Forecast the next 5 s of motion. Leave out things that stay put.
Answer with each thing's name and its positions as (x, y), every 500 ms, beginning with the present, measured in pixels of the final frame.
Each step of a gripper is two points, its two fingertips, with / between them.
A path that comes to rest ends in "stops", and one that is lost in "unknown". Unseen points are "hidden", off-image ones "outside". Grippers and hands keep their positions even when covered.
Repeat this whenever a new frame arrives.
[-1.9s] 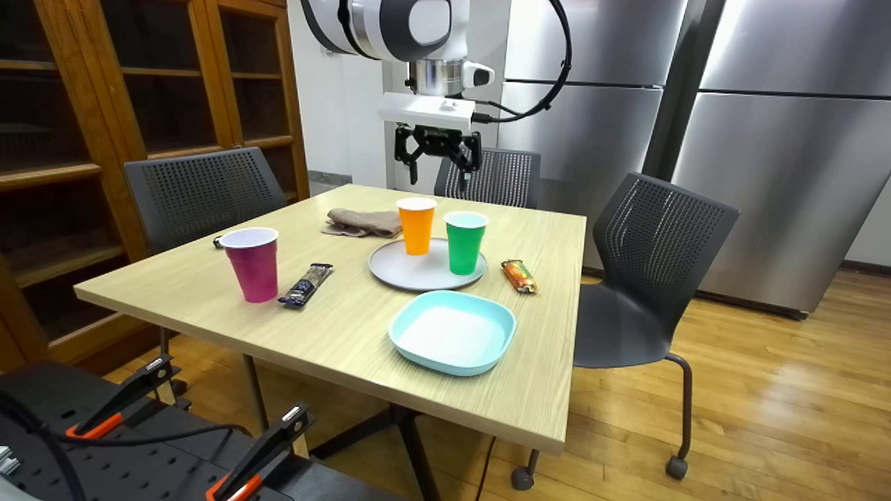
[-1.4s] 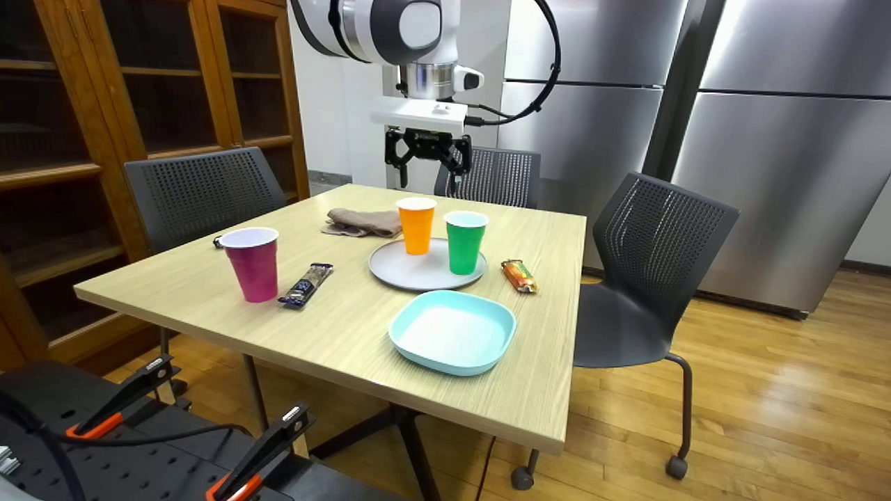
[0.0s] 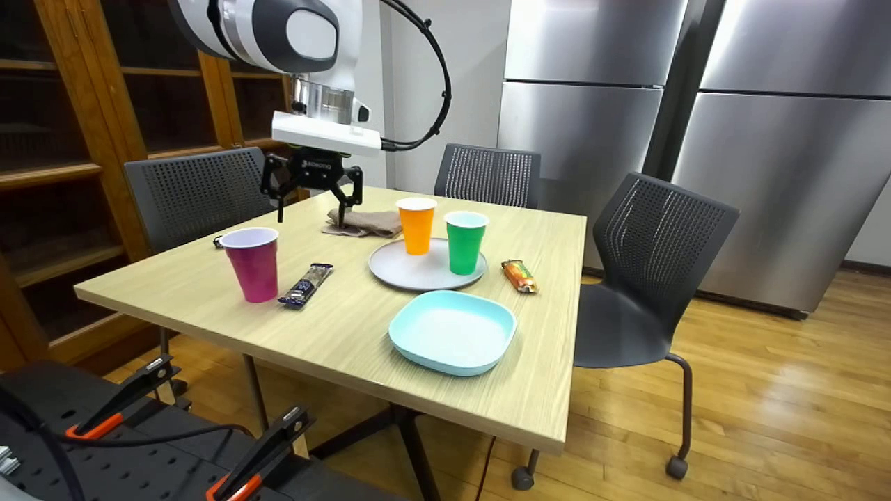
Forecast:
purple plastic cup: (253, 264) (253, 264) (253, 264) (253, 264) (253, 264) (253, 264) (254, 264) (254, 262) (257, 260) (259, 245) (275, 212)
gripper: (337, 225)/(283, 221) (318, 232)/(262, 229) (305, 237)/(247, 234) (298, 234)/(240, 230) (304, 224)/(250, 220) (308, 230)/(257, 226) (306, 240)/(256, 237) (299, 246)/(266, 244) (285, 246)/(281, 246) (280, 237)/(278, 237) (296, 203)/(294, 203)

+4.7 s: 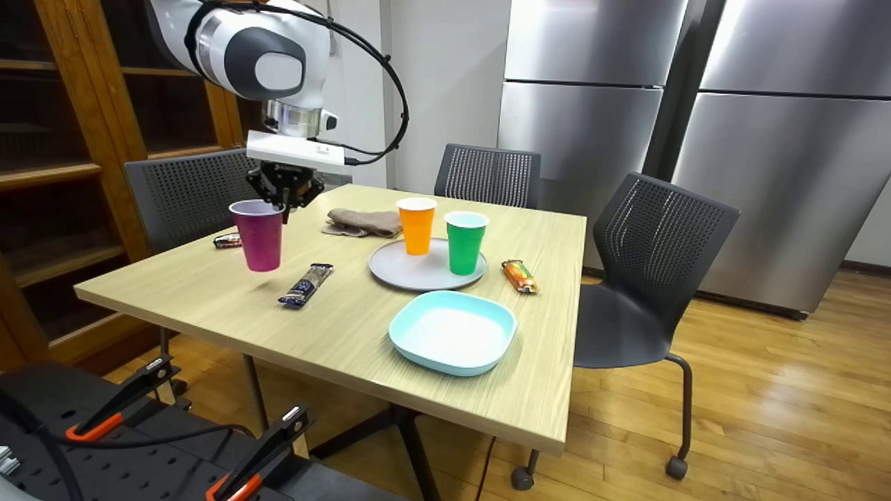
purple plastic cup: (259, 234) (293, 198) (333, 184) (363, 186) (390, 196) (402, 211) (414, 225) (406, 228) (404, 234) (402, 242) (403, 248)
gripper: (284, 222)/(281, 222) (316, 189)/(314, 189) (358, 179)/(356, 178) (386, 180)/(384, 179) (411, 192)/(409, 191) (423, 207)/(421, 207) (433, 217)/(431, 217) (426, 220)/(424, 220) (424, 225)/(422, 225) (422, 233)/(420, 232) (426, 235)/(413, 231)

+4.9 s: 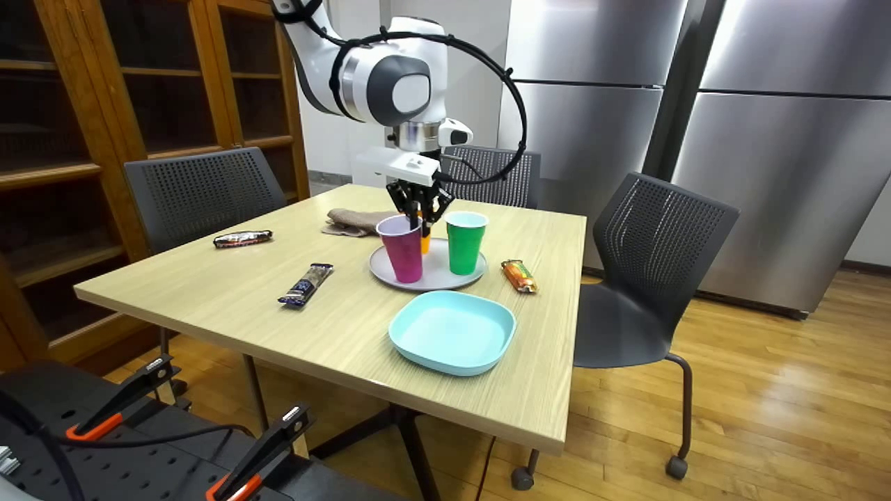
gripper: (425, 236)/(415, 233) (436, 220)/(405, 211) (453, 194)/(413, 185) (489, 175)/(445, 169) (507, 178)/(460, 174) (505, 179)/(459, 175) (510, 177)/(463, 172) (533, 167)/(484, 165) (548, 174)/(499, 175) (556, 194)/(509, 195) (559, 214)/(514, 216)

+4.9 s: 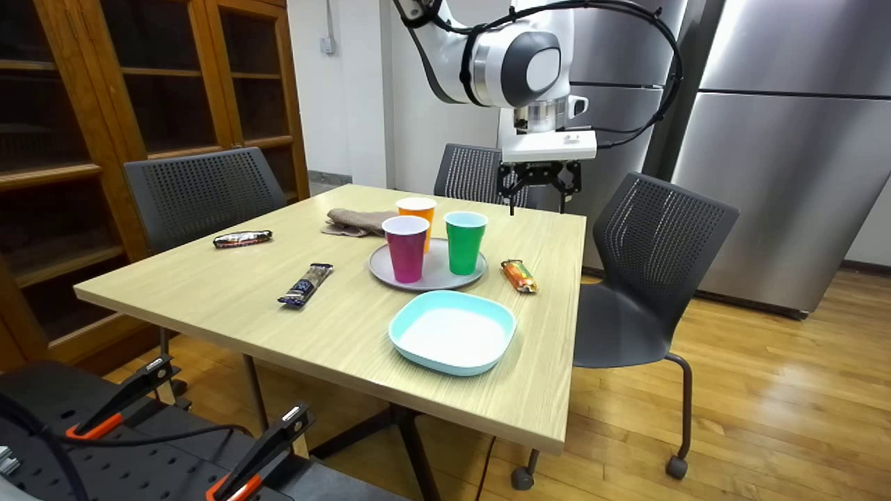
orange and green snack bar: (518, 276) (518, 276) (518, 276) (518, 276) (518, 276) (519, 276) (525, 276) (531, 267) (539, 246) (538, 221) (531, 226)
gripper: (559, 212)/(513, 214) (556, 227)/(512, 229) (552, 245)/(510, 246) (551, 261)/(509, 261) (550, 270)/(509, 271) (549, 273)/(508, 274) (543, 276)/(513, 277) (538, 278)/(519, 279) (548, 251)/(529, 250) (548, 226)/(529, 224) (542, 231)/(521, 227)

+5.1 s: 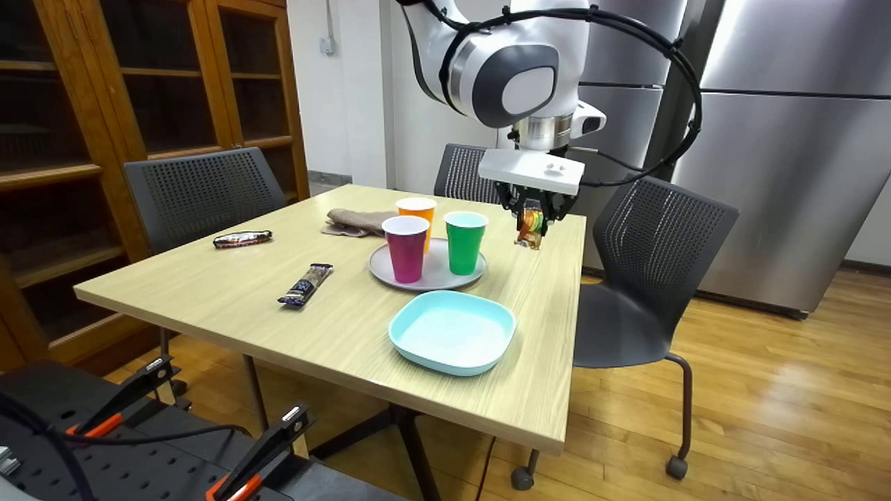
orange and green snack bar: (530, 227) (522, 241) (507, 265) (494, 291) (487, 318) (481, 342) (441, 335) stops
gripper: (542, 234)/(521, 229) (540, 246)/(516, 241) (517, 271)/(493, 263) (507, 298)/(483, 290) (499, 322)/(474, 314) (505, 331)/(471, 321) (516, 294)/(461, 281) (484, 259)/(429, 250) (433, 246)/(380, 241) (375, 239)/(324, 236) (343, 249)/(291, 246)

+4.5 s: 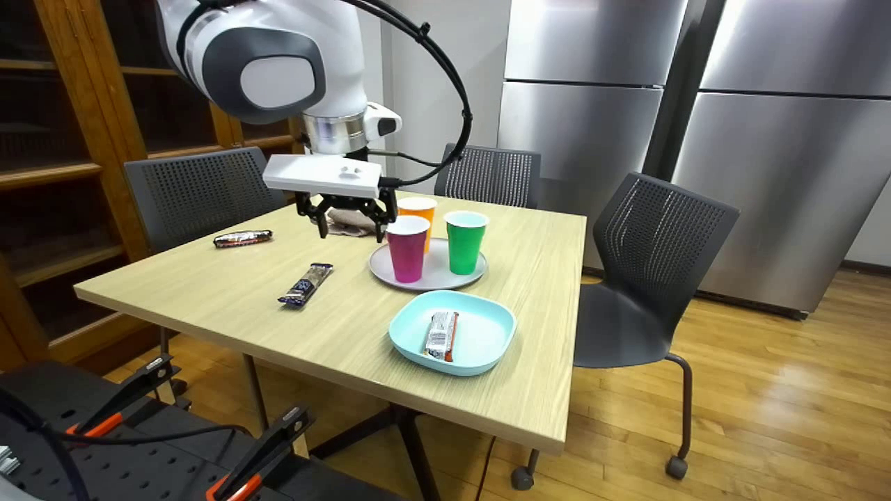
gripper: (379, 239)/(328, 236) (343, 249)/(291, 246) (344, 249)/(292, 246) (345, 253)/(295, 252) (334, 264)/(287, 262) (338, 273)/(294, 273) (332, 273)/(289, 274) (329, 278)/(300, 278) (319, 280)/(310, 280) (313, 273)/(303, 274) (317, 272)/(306, 272)

